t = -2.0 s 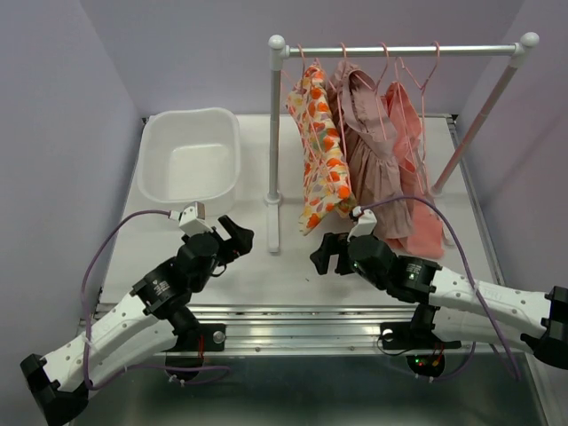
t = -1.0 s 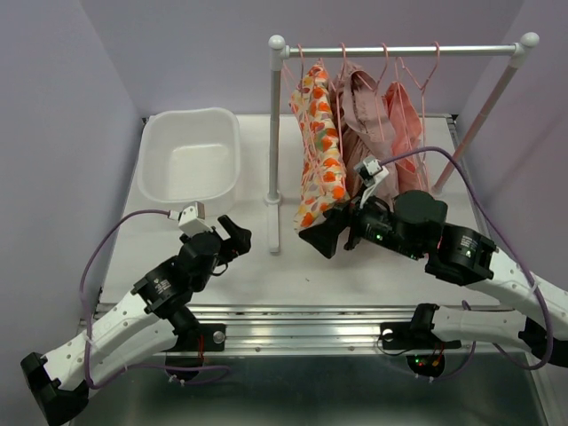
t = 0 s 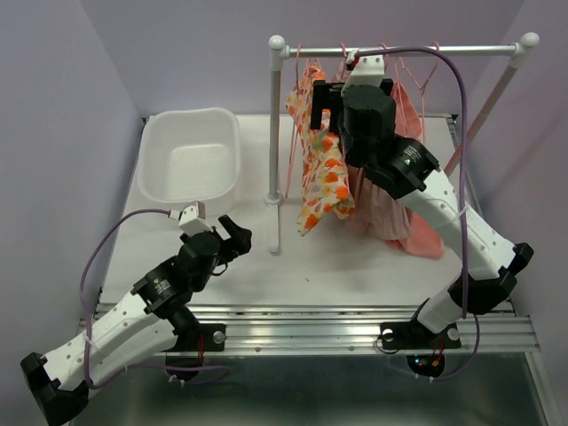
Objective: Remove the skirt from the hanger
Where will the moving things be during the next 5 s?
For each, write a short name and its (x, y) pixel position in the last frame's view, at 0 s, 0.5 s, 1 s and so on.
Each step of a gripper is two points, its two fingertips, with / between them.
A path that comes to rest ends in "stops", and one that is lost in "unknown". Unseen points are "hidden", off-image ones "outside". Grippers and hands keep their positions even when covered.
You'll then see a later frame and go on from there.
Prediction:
orange floral skirt: (321, 149) (321, 147) (326, 149) (330, 150) (335, 160) (338, 222) (332, 235) (329, 231) (326, 225) (321, 218) (272, 218)
dusty pink ruffled skirt: (371, 155) (371, 155) (374, 156) (377, 157) (380, 158) (366, 152) (362, 150) (362, 148) (362, 146) (363, 143) (366, 143)
pink wire hanger: (335, 115) (333, 114) (340, 115) (346, 116) (353, 127) (350, 193) (348, 211) (349, 213) (350, 216) (353, 219) (357, 222)
robot's left gripper: (223, 241)/(249, 232) (224, 241)/(250, 232) (225, 242)/(251, 233) (225, 242)/(251, 233) (227, 242)/(254, 234) (245, 241)/(272, 237) (315, 263)/(339, 284) (329, 267)/(353, 292) (341, 277)/(341, 277) (271, 242)/(271, 242) (223, 232)/(223, 232)
robot's right gripper: (319, 100)/(360, 99) (323, 102)/(344, 100) (331, 100)/(331, 100) (339, 88)/(339, 88) (355, 115)/(355, 115) (348, 182)/(348, 182) (343, 194)/(343, 194) (337, 196)/(337, 196) (336, 196)/(336, 196) (350, 204)/(350, 204) (363, 207)/(363, 207)

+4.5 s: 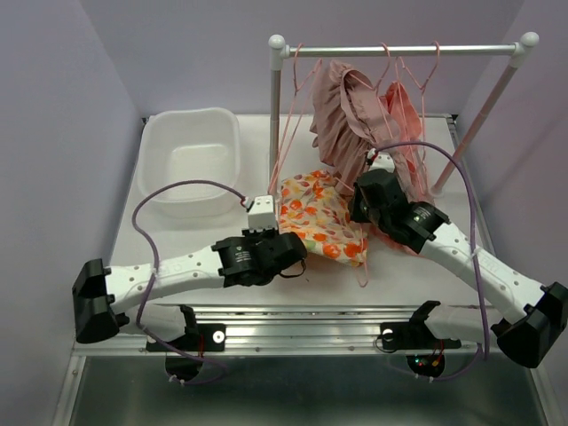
orange floral skirt: (321, 218) (272, 218) (223, 218) (174, 194) (177, 135) (169, 117) (169, 130) (223, 127) (215, 147) (208, 152) (204, 153)
pink wire hanger: (353, 219) (357, 222) (360, 225) (362, 227) (364, 229) (363, 229) (362, 229) (362, 231) (363, 232) (367, 237) (367, 248)
robot's left gripper: (271, 242)/(271, 242) (223, 232)/(223, 232) (204, 189)/(204, 189) (171, 139)/(171, 139) (149, 60)/(149, 60) (125, 64)/(125, 64) (162, 88)/(162, 88) (216, 73)/(216, 73) (180, 134)/(180, 134) (165, 157)/(189, 141) (148, 148)/(173, 126)
robot's right gripper: (350, 204)/(350, 204) (363, 207)/(363, 207) (368, 213)/(368, 213) (368, 215)/(368, 215) (368, 214)/(368, 214) (367, 217)/(367, 217) (367, 217)/(367, 217) (367, 219)/(367, 219) (368, 222)/(368, 222) (368, 225)/(368, 225) (362, 234)/(362, 234)

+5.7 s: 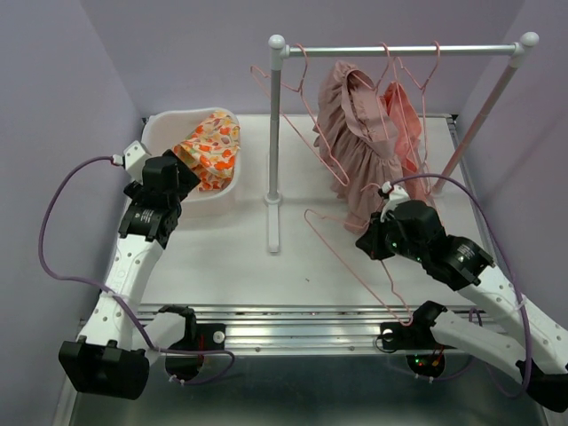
pink wire hanger: (364, 255) (365, 213) (365, 193) (358, 156) (351, 120) (330, 112) (328, 115) stops
pink wire hanger: (375, 114) (372, 114) (373, 114) (373, 114) (373, 114) (373, 114) (373, 114) (373, 114) (373, 114) (373, 114) (377, 102)
robot's left gripper: (162, 195)/(187, 174) (163, 203)/(187, 182) (162, 203)/(187, 181) (162, 205)/(186, 183) (162, 205)/(187, 183) (164, 208)/(189, 186) (166, 207)/(191, 186) (169, 206)/(193, 186) stops
robot's right gripper: (355, 243)/(355, 243) (360, 199)/(360, 199) (361, 176)/(361, 176) (358, 140)/(358, 140) (349, 100)/(349, 100) (331, 95)/(331, 95) (319, 110)/(355, 102) (366, 105)/(409, 102) (345, 114)/(382, 108) (362, 106)/(381, 104) (372, 100)/(372, 100)

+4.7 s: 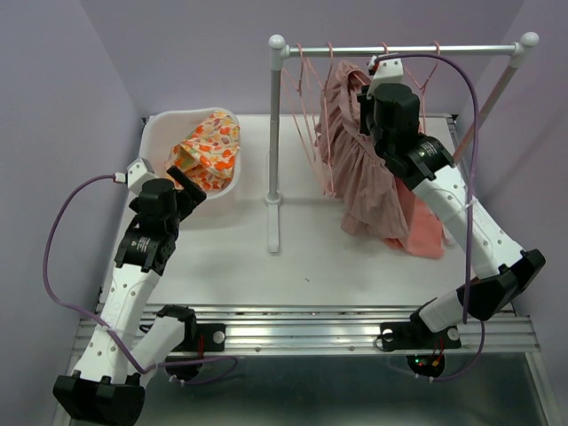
dusty pink ruffled skirt: (364, 153) (366, 141) (375, 169) (363, 218) (353, 260) (352, 265) (350, 264) (346, 264) (343, 264) (340, 262) (335, 263)
pink wire hanger: (373, 114) (380, 94) (390, 126) (370, 182) (352, 229) (344, 236) (343, 235) (343, 241) (338, 246) (334, 244) (328, 248)
robot's left gripper: (172, 206)/(197, 186) (171, 206)/(196, 186) (173, 205)/(198, 185) (188, 206)/(213, 189) (251, 223)/(276, 219) (286, 234)/(310, 233) (294, 227)/(302, 225) (286, 222)/(286, 222) (279, 214)/(279, 214) (280, 210)/(280, 210) (266, 197)/(266, 197)
robot's right gripper: (368, 105)/(372, 105) (378, 87)/(378, 87) (385, 116)/(385, 116) (363, 183)/(363, 183) (340, 232)/(340, 232) (332, 242)/(332, 242) (330, 243)/(330, 243) (333, 250)/(333, 250) (333, 262)/(333, 262) (332, 267)/(332, 267) (326, 274)/(326, 274)

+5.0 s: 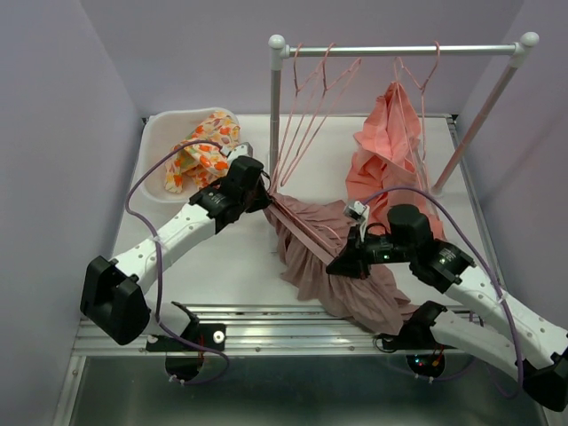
dusty pink ruffled skirt: (335, 263) (332, 260) (337, 266) (341, 271) (342, 274) (325, 278) (285, 245) (236, 188) (193, 133) (169, 121) (179, 107)
pink wire hanger: (328, 248) (327, 233) (330, 218) (348, 202) (365, 187) (370, 186) (369, 195) (369, 205) (368, 214) (368, 215) (365, 218)
robot's left gripper: (266, 197)/(266, 197) (260, 210)/(260, 210) (273, 237)/(273, 237) (288, 268)/(288, 268) (293, 271)/(293, 271) (272, 246)/(272, 246) (214, 179)/(214, 179) (165, 123)/(165, 123) (123, 37)/(123, 37) (124, 2)/(124, 2) (127, 7)/(127, 7)
robot's right gripper: (326, 274)/(326, 274) (325, 255)/(325, 255) (325, 242)/(325, 242) (338, 213)/(338, 213) (360, 189)/(360, 189) (359, 181)/(359, 181) (358, 198)/(358, 198) (358, 205)/(358, 205) (360, 208)/(360, 208) (359, 209)/(359, 209) (357, 212)/(357, 212)

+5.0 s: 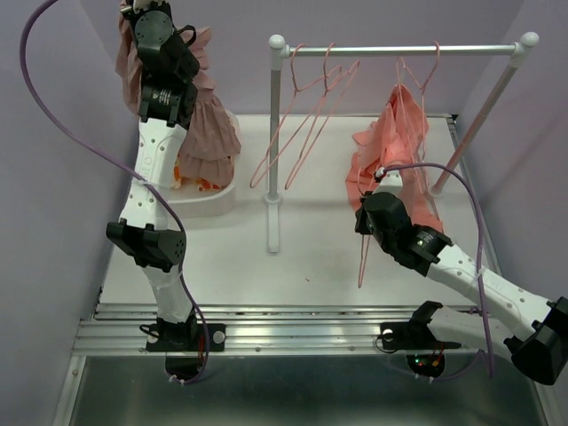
dusty pink ruffled skirt: (179, 106) (170, 126) (184, 160) (187, 158) stops
pink wire hanger: (365, 218) (365, 219) (364, 220) (365, 222) (365, 222) (363, 201) (357, 149) (369, 112) (367, 108) (366, 109) (366, 120)
robot's left gripper: (127, 7)/(127, 7) (144, 52)/(144, 52) (165, 104)/(165, 104) (186, 154)/(186, 154) (182, 159)/(196, 151) (164, 147)/(191, 130) (158, 171)/(184, 151) (161, 178)/(187, 158) (166, 179)/(192, 160) stops
robot's right gripper: (357, 212)/(357, 212) (356, 212)/(356, 212) (356, 213)/(356, 213) (356, 215)/(356, 215) (354, 217)/(354, 217) (348, 200)/(348, 200) (341, 146)/(341, 146) (356, 107)/(356, 107) (355, 92)/(355, 92) (351, 93)/(359, 93) (345, 102)/(374, 102)

